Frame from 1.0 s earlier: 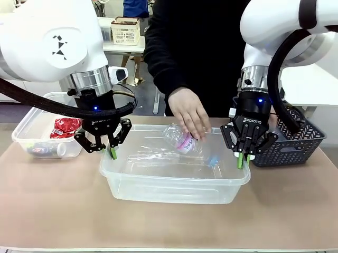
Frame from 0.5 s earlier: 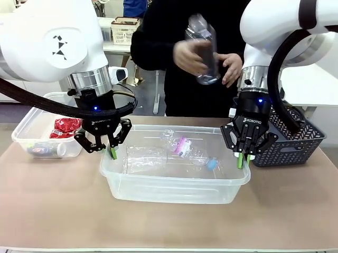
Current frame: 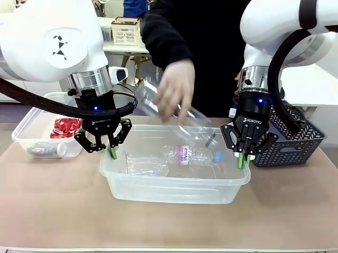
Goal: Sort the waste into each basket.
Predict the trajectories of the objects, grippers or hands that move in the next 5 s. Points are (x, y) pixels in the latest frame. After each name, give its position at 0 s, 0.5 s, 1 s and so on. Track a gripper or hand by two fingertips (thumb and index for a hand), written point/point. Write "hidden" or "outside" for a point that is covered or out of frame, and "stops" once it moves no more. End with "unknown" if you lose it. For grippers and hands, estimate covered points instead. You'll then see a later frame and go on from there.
clear plastic tub: (175, 163) (175, 163) (175, 163) (175, 163) (173, 149) (172, 139) (173, 137) (172, 137) (176, 137) (176, 135) (177, 133)
small bottle with pink label and blue cap: (191, 155) (192, 155) (193, 155) (194, 155) (193, 142) (191, 133) (191, 131) (191, 131) (192, 130) (191, 129) (191, 127)
large clear plastic bottle: (177, 113) (178, 154) (179, 162) (180, 162) (177, 147) (175, 137) (175, 135) (175, 135) (177, 134) (177, 132) (178, 131)
short clear plastic bottle: (146, 166) (142, 169) (141, 170) (140, 170) (143, 155) (145, 145) (145, 143) (144, 143) (147, 143) (148, 141) (149, 140)
hand on the left: (183, 124)/(166, 121) (181, 79)/(179, 84) (166, 87)/(164, 95) (148, 110)/(144, 117) (143, 106)/(142, 121) (138, 104)/(141, 125) (138, 103)/(142, 123) (137, 102)/(142, 123) (139, 103)/(144, 124) (136, 103)/(145, 123) (135, 102)/(146, 121)
hand on the right: (235, 79)/(241, 90) (227, 78)/(226, 85) (222, 85)/(213, 99) (217, 93)/(201, 117) (212, 99)/(199, 121) (208, 105)/(200, 125) (208, 104)/(202, 122) (208, 104)/(201, 122) (211, 105)/(203, 123) (211, 104)/(203, 122) (211, 103)/(203, 120)
robot's left gripper: (114, 157)/(112, 158) (114, 157)/(112, 158) (114, 157)/(112, 158) (114, 157)/(112, 158) (116, 145)/(113, 145) (122, 135)/(119, 135) (120, 134)/(118, 134) (120, 134)/(118, 134) (130, 128)/(113, 131) (130, 99)/(105, 108) (130, 96)/(101, 107)
robot's right gripper: (243, 170)/(240, 169) (243, 170)/(240, 169) (243, 170)/(240, 169) (243, 170)/(240, 169) (233, 150)/(230, 150) (229, 141)/(226, 140) (230, 138)/(227, 137) (230, 138)/(227, 138) (243, 128)/(221, 121) (239, 115)/(219, 102) (240, 114)/(217, 100)

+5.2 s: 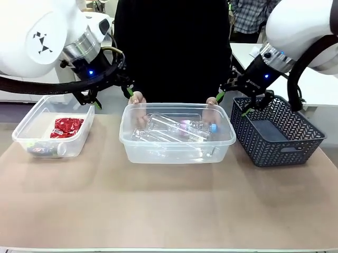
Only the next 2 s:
clear plastic tub: (177, 133) (179, 131) (161, 121) (129, 120) (115, 129)
small bottle with pink label and blue cap: (192, 127) (193, 125) (177, 121) (147, 126) (134, 138)
large clear plastic bottle: (178, 130) (179, 129) (160, 119) (123, 116) (110, 126)
short clear plastic bottle: (150, 140) (152, 138) (142, 121) (121, 109) (112, 116)
hand on the left: (135, 102)/(147, 120) (137, 101)/(148, 119) (134, 91)/(140, 107) (130, 88)/(130, 95) (124, 95)/(128, 101)
hand on the right: (211, 103)/(203, 119) (212, 101)/(204, 118) (195, 102)/(190, 120) (173, 106)/(172, 119) (180, 103)/(176, 109)
robot's left gripper: (131, 95)/(102, 106) (132, 95)/(103, 106) (131, 60)/(107, 85) (55, 42)/(59, 83) (66, 34)/(65, 76)
robot's right gripper: (240, 115)/(218, 100) (240, 113)/(217, 98) (289, 77)/(284, 33) outside (337, 62)/outside

